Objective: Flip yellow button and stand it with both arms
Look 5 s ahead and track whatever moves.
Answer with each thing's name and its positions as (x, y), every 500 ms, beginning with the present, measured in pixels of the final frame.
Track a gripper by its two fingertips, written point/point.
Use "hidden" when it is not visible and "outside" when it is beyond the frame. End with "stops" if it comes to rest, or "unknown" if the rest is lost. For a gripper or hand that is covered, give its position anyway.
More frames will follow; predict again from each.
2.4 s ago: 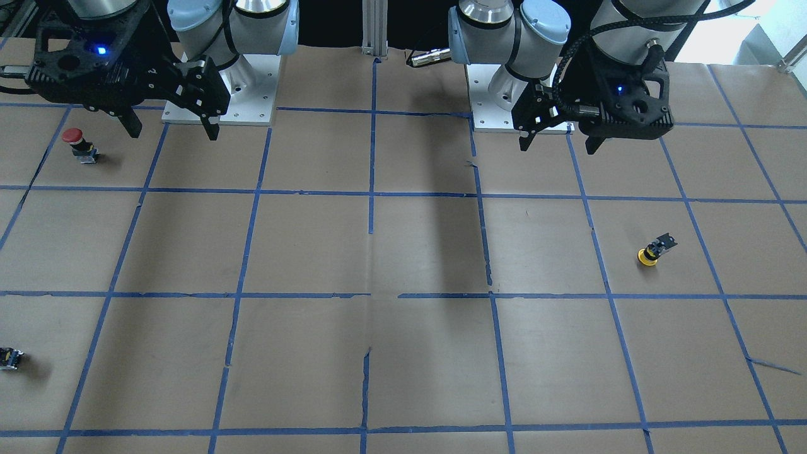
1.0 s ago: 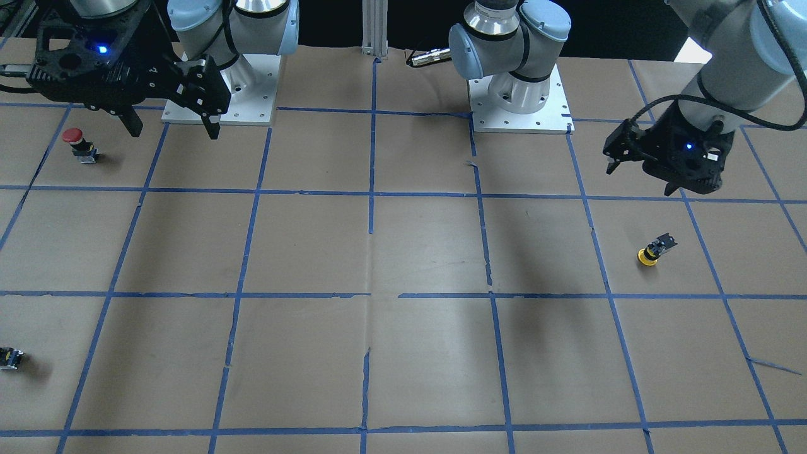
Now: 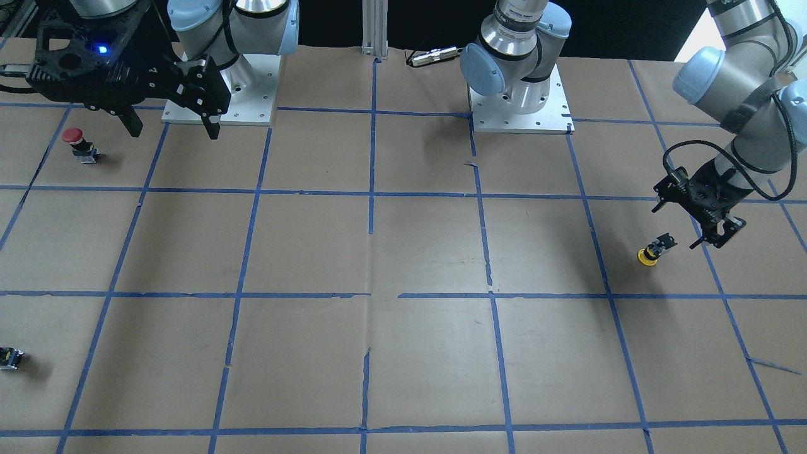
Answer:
yellow push button: (656, 250) (656, 250) (656, 250) (647, 249) (630, 249) (577, 231) (502, 192) (439, 149) (391, 111) (362, 88) (347, 74)
robot's left gripper: (691, 244)/(656, 211) (680, 253)/(652, 219) (674, 256)/(651, 226) (664, 250)/(655, 237) (646, 249)/(636, 236) (595, 238)/(585, 224) (518, 194)/(512, 178) (450, 146)/(447, 127) (402, 113)/(401, 91) (371, 96)/(372, 73) (362, 84)/(363, 60)
robot's right gripper: (212, 136)/(141, 133) (213, 137)/(142, 134) (213, 137)/(143, 134) (213, 137)/(143, 134) (213, 137)/(143, 135) (208, 140)/(138, 137) (204, 140)/(133, 137) (181, 142)/(111, 137) (150, 139)/(96, 135) (214, 94)/(198, 103) (287, 59)/(288, 81)

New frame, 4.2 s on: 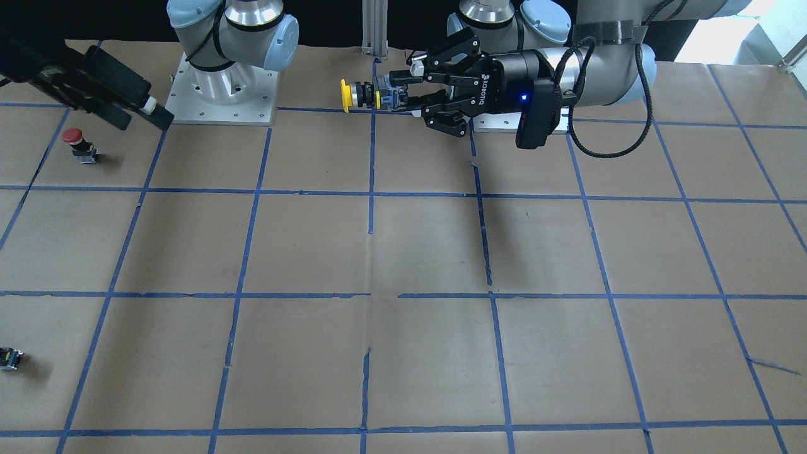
yellow push button: (371, 96) (356, 82) (345, 73) (343, 74) (343, 74) (344, 74) (344, 74) (315, 84) (279, 95) (229, 115) (147, 157)
robot's left gripper: (388, 104)/(388, 81) (365, 90)/(366, 66) (361, 84)/(362, 60) (360, 85)/(361, 62) (358, 81)/(359, 56) (358, 80)/(359, 55) (358, 80)/(359, 55) (360, 89)/(361, 43) (372, 99)/(372, 34) (434, 123)/(425, 68) (502, 160)/(475, 122)
robot's right gripper: (167, 126)/(128, 125) (247, 74)/(242, 90) (294, 58)/(295, 82) (302, 73)/(298, 95) (320, 68)/(313, 88) (339, 63)/(329, 80) (344, 71)/(339, 79) (344, 72)/(339, 80) (315, 96)/(306, 102) (231, 106)/(213, 110) (154, 158)/(132, 163)

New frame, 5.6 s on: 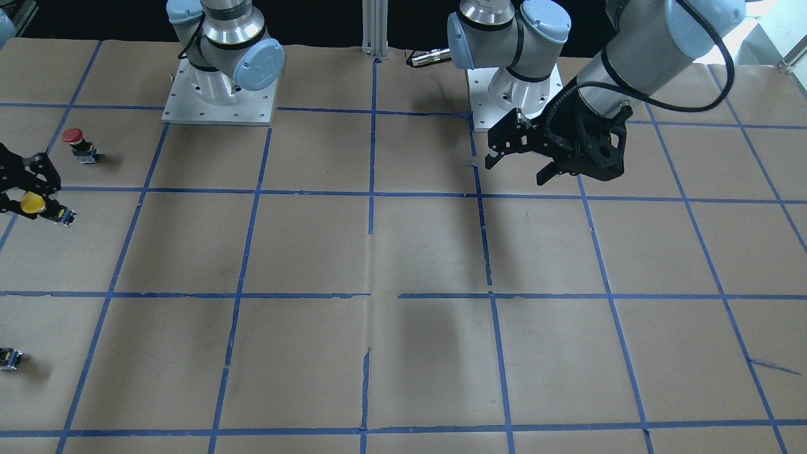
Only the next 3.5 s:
yellow push button: (47, 208) (42, 222) (37, 235) (40, 235) stops
robot's left gripper: (536, 181)/(489, 166) (548, 154)/(489, 143) (564, 155)/(501, 145) (604, 165)/(537, 158) (616, 169)/(549, 162) (617, 169)/(549, 162) (612, 170)/(545, 163) (612, 165)/(544, 158)
robot's right gripper: (60, 208)/(40, 216) (43, 227)/(24, 237) (48, 234)/(28, 245) (37, 224)/outside (6, 190)/outside (31, 166)/outside (145, 154)/(73, 160) (186, 158)/(116, 154)

